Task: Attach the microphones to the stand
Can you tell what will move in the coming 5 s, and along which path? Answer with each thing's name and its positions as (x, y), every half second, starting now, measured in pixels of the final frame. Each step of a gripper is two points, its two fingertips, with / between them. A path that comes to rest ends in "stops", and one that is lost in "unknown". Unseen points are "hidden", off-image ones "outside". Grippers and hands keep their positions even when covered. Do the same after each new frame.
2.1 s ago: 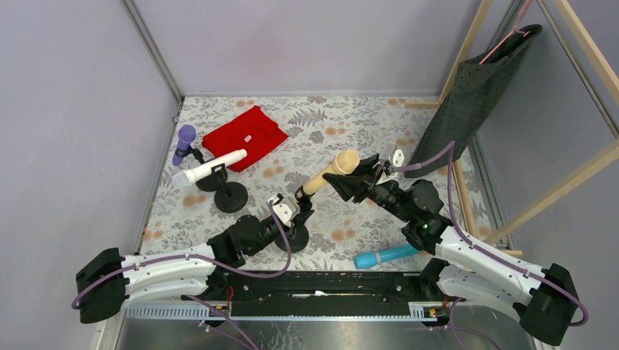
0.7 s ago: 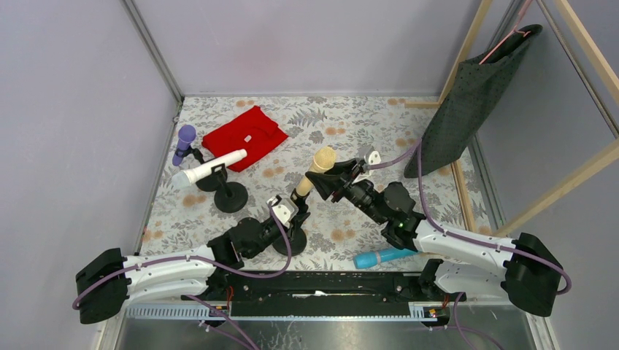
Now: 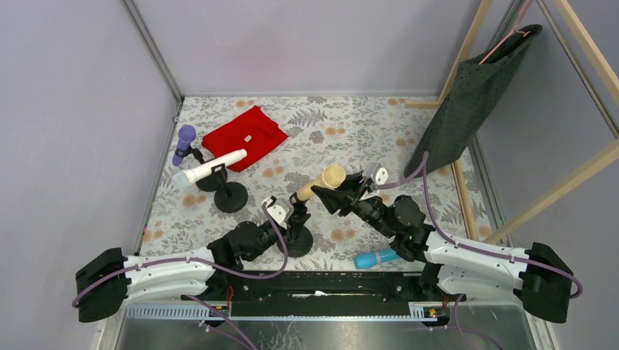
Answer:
beige microphone: (322, 183) (325, 188) (323, 189) (322, 190) (326, 194) (329, 193) (328, 192) (327, 194) (326, 193) (324, 192) (320, 190)
black round-base microphone stand: (295, 231) (296, 227) (302, 219) (309, 214) (316, 221) (317, 225) (314, 226) (305, 227) (302, 228) stops
robot's left gripper: (305, 206)/(310, 211) (299, 199)/(305, 203) (298, 186)/(304, 190) (302, 184)/(307, 187) (308, 190)/(312, 193) (313, 195)/(317, 198) (314, 199)/(319, 203) (312, 205)/(316, 209) stops
robot's right gripper: (311, 188)/(318, 178) (318, 196)/(325, 186) (314, 215)/(325, 197) (311, 207)/(324, 184) (306, 195)/(321, 169) (311, 189)/(318, 176) (306, 191)/(313, 177) (305, 195)/(312, 182) (304, 194)/(311, 183) (301, 193)/(309, 182) (296, 192)/(303, 183)

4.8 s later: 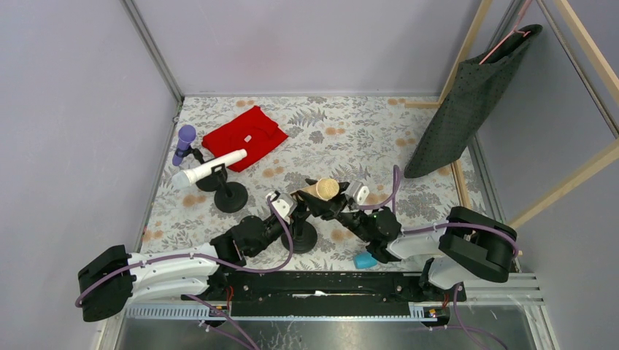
beige microphone: (321, 190) (316, 189) (314, 187) (314, 190) (300, 179) (291, 165) (282, 151) (276, 147) (272, 148) stops
black round-base microphone stand: (299, 228) (299, 228) (299, 228) (302, 230) (306, 219) (293, 204) (279, 189) (275, 185) stops
robot's left gripper: (307, 205)/(312, 210) (307, 205)/(312, 210) (307, 205)/(312, 210) (309, 206)/(314, 211) (305, 194)/(310, 198) (292, 182)/(298, 185) (280, 166)/(286, 168) (272, 159)/(278, 160) (266, 164)/(285, 169) (265, 173)/(289, 179) (264, 193)/(288, 194)
robot's right gripper: (297, 192)/(305, 182) (294, 193)/(301, 183) (292, 192)/(300, 183) (303, 204)/(314, 188) (321, 207)/(335, 187) (326, 213)/(340, 194) (329, 218)/(342, 199) (329, 218)/(342, 200) (329, 219)/(343, 200) (333, 219)/(348, 200) (345, 211)/(364, 199)

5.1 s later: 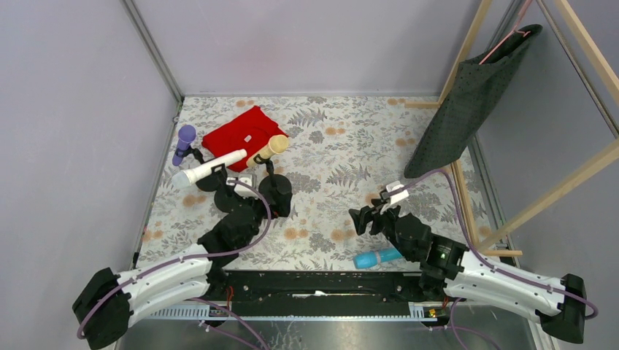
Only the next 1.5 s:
robot's left gripper: (266, 191)/(290, 192) (263, 187)/(288, 187) (250, 190)/(276, 191) (243, 198)/(268, 198)
robot's right gripper: (350, 209)/(371, 199) (366, 216)/(394, 211) (381, 208)/(408, 205) (388, 205)/(415, 201)

